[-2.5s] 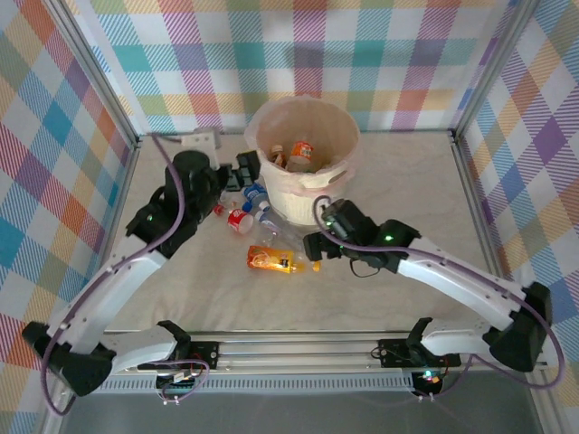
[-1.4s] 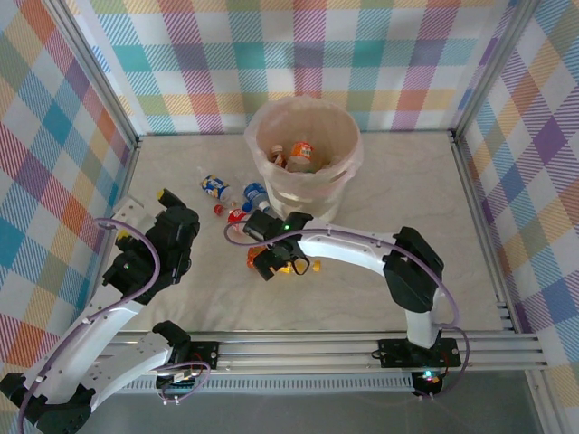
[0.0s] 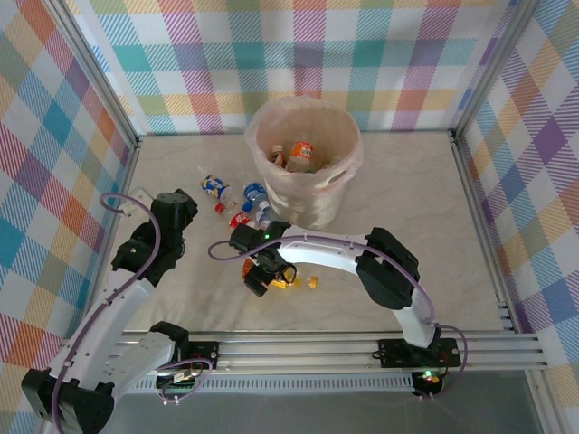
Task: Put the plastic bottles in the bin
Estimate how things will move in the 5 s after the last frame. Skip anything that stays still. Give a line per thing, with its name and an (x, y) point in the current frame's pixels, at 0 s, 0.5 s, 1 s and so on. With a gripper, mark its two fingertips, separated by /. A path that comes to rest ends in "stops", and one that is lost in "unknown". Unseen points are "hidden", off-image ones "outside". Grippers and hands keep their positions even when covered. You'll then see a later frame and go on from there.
orange juice bottle with yellow cap: (277, 275) (274, 283) (271, 285) (268, 249) (265, 208) (283, 124) (299, 110) (296, 128) (293, 141) (297, 155) (300, 159)
cola bottle with red label: (248, 227) (246, 228) (242, 232) (239, 239) (235, 247) (234, 250) (236, 247) stops
robot's left gripper: (149, 224)/(176, 198) (153, 225)/(180, 199) (154, 226)/(180, 199) (162, 229)/(188, 204) (190, 248)/(213, 224) (197, 248)/(219, 225) stops
robot's right gripper: (261, 286)/(281, 264) (265, 296)/(283, 273) (263, 288)/(273, 276) (262, 269)/(271, 259) (255, 216)/(267, 205) (274, 117)/(290, 108) (293, 101)/(307, 96) (288, 124)/(301, 121) (283, 144)/(301, 141) (278, 146)/(308, 141) (289, 134)/(324, 129)

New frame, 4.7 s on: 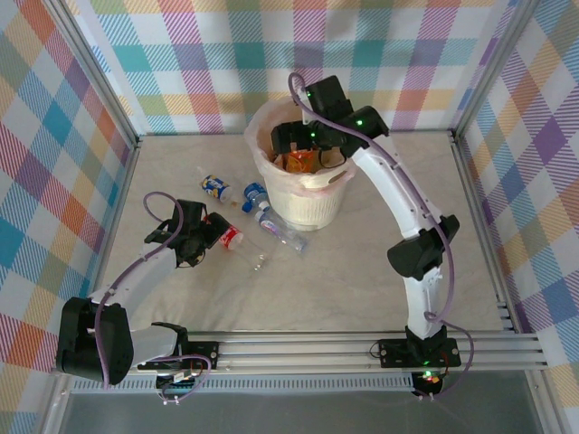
cola bottle with red label: (239, 245) (239, 245) (239, 245) (239, 244) (235, 246) (223, 221) (209, 190) (194, 159) (251, 97) (287, 101) (302, 120)
robot's left gripper: (199, 250)/(221, 227) (201, 249)/(223, 226) (208, 251)/(231, 230) (209, 252)/(233, 231) (214, 250)/(237, 230) (216, 249)/(231, 237) (204, 221)/(219, 211) (188, 156)/(205, 148) (244, 87)/(264, 88) (293, 69)/(311, 77) (302, 99)/(320, 114)
robot's right gripper: (278, 141)/(311, 135) (296, 137)/(332, 132) (302, 147)/(338, 142) (303, 143)/(339, 138) (321, 134)/(360, 130) (349, 153)/(390, 153) (368, 175)/(408, 180) (374, 199)/(412, 207) (375, 206)/(411, 215) (379, 210)/(415, 221) (382, 210)/(417, 222)

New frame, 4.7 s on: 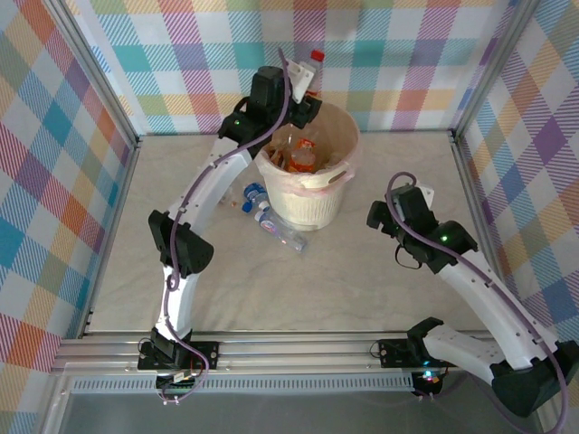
cola bottle with red label: (301, 103) (303, 132) (308, 149) stops
Pepsi bottle with blue cap: (222, 192) (222, 192) (222, 192) (222, 192) (222, 192) (222, 192) (222, 192) (222, 192) (220, 193) (213, 192) (201, 165)
robot's left gripper: (300, 89)/(316, 99) (301, 101)/(323, 121) (302, 103)/(327, 129) (268, 76)/(306, 93) (180, 100)/(217, 91) (173, 147)/(203, 132) (190, 178)/(216, 163) (199, 191)/(221, 177) (202, 199)/(219, 186) (198, 200)/(212, 190) (179, 159)/(193, 151)
robot's right gripper: (380, 210)/(416, 222) (382, 209)/(417, 221) (381, 209)/(416, 221) (382, 208)/(417, 220) (380, 209)/(416, 221) (373, 212)/(408, 222) (369, 212)/(403, 222) (366, 213)/(401, 222) stops

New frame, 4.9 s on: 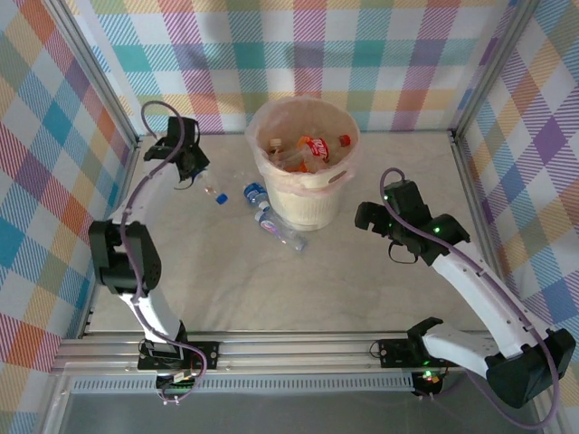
Pepsi bottle with blue cap: (199, 174) (211, 132) (240, 112) (281, 107) (306, 109) (305, 123) (304, 129) stops
robot's left gripper: (183, 169)/(196, 160) (191, 131)/(207, 126) (245, 71)/(262, 76) (304, 85)/(317, 97) (305, 94)/(319, 111) (303, 97)/(320, 121) (309, 106)/(324, 130) (315, 115)/(331, 137) (318, 118)/(336, 138) (290, 80)/(324, 101) (223, 121)/(264, 126)
robot's right gripper: (365, 214)/(399, 223) (364, 214)/(398, 224) (362, 215)/(396, 225) (362, 215)/(396, 225) (361, 215)/(394, 225) (361, 215)/(394, 225) (361, 215)/(394, 225) (362, 214)/(395, 225) (360, 215)/(394, 225) (357, 216)/(391, 223) (333, 230)/(366, 227)

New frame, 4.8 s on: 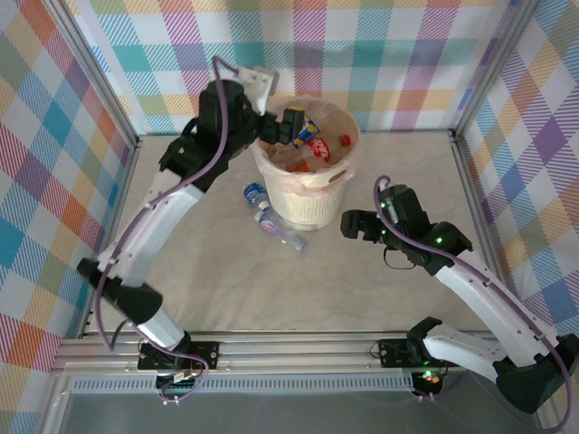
clear water bottle with white cap: (281, 231) (281, 231) (281, 231) (281, 231) hidden (280, 235) (275, 239) (266, 246) (261, 245) (282, 195) (323, 143)
robot's left gripper: (258, 95)/(296, 109) (182, 169)/(219, 157) (154, 239)/(184, 215) (149, 249)/(176, 223) (148, 250)/(175, 224) (148, 250)/(175, 224) (148, 250)/(175, 224) (149, 250)/(176, 224) (152, 250)/(181, 225) (153, 246)/(182, 222) (157, 241)/(187, 217)
robot's right gripper: (347, 220)/(381, 222) (313, 247)/(343, 236) (287, 260)/(313, 242) (274, 255)/(296, 235) (268, 250)/(288, 228) (271, 247)/(289, 226) (271, 255)/(287, 235) (270, 259)/(281, 246) (263, 258)/(273, 247) (268, 222)/(281, 213) (325, 143)/(340, 144)

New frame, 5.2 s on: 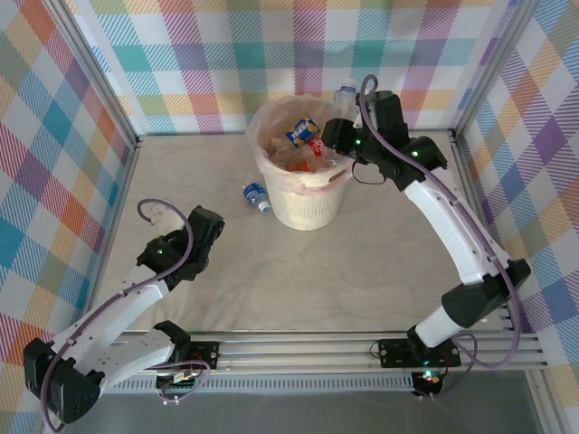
clear water bottle with white cap: (341, 124) (324, 131) (316, 133) (307, 136) stops
water bottle with blue label: (252, 192) (252, 192) (252, 192) (252, 192) (252, 192) (252, 192) (252, 192) (251, 193) (242, 189) (237, 177) (263, 148)
robot's left gripper: (160, 235)/(191, 213) (168, 225)/(200, 206) (175, 223)/(207, 205) (174, 223)/(205, 204) (186, 223)/(214, 204) (207, 208)/(230, 191) (224, 188)/(243, 173) (231, 192)/(250, 176) (235, 191)/(246, 182) (211, 164)/(224, 156) (196, 114)/(213, 111)
robot's right gripper: (327, 132)/(340, 137) (310, 129)/(327, 139) (304, 125)/(326, 138) (295, 133)/(320, 143) (302, 133)/(337, 142) (334, 154)/(372, 161) (347, 175)/(385, 181) (347, 181)/(384, 186) (346, 180)/(383, 186) (351, 181)/(389, 187) (352, 184)/(389, 190)

